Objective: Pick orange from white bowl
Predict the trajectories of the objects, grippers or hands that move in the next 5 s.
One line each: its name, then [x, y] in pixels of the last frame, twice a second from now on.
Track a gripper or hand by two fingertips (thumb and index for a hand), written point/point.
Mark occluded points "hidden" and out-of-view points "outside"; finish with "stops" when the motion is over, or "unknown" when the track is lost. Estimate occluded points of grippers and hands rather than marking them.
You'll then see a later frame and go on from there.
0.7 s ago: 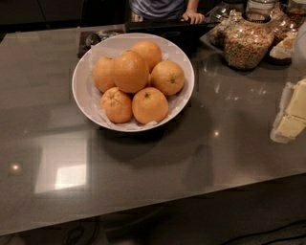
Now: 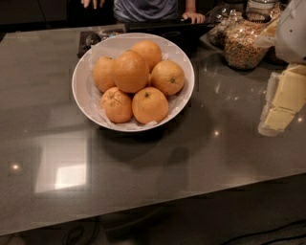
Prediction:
robot gripper with yellow fingers: [267, 133]/[257, 42] [257, 128]/[236, 34] [240, 120]/[219, 23] [205, 99]/[192, 8] [180, 80]/[174, 0] [159, 74]/[154, 0] [144, 72]/[141, 2] [136, 75]/[133, 8] [134, 80]/[130, 16] [133, 83]/[129, 23] [133, 84]/[129, 27]
human hand on the left: [101, 6]/[95, 9] [102, 31]/[94, 33] [103, 39]/[92, 40] stops

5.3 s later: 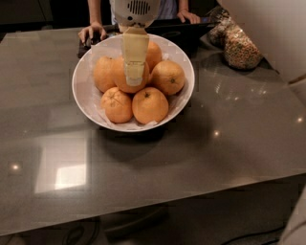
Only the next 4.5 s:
large orange: [131, 72] [131, 72] [131, 72] [131, 72] [131, 72] [131, 72] [131, 72] [130, 71] [130, 69] [132, 62]
robot gripper with yellow fingers: [134, 84]/[129, 29] [134, 81]/[130, 33] [134, 83]/[130, 38] [134, 85]/[130, 42] [132, 88]/[130, 46] [133, 93]/[130, 52] [132, 93]/[130, 57] [131, 90]/[130, 60] [131, 88]/[130, 57] [135, 88]/[128, 44]
human hand on the left: [102, 39]/[91, 39] [103, 39]/[90, 39] outside outside outside outside outside [171, 6]/[169, 12] outside outside
human hand on the right: [183, 21]/[192, 23] [180, 21]/[187, 23] [173, 20]/[179, 23] [172, 19]/[178, 24] [170, 19]/[176, 24] [170, 19]/[178, 25] [173, 13]/[179, 20] [175, 8]/[181, 14] outside outside

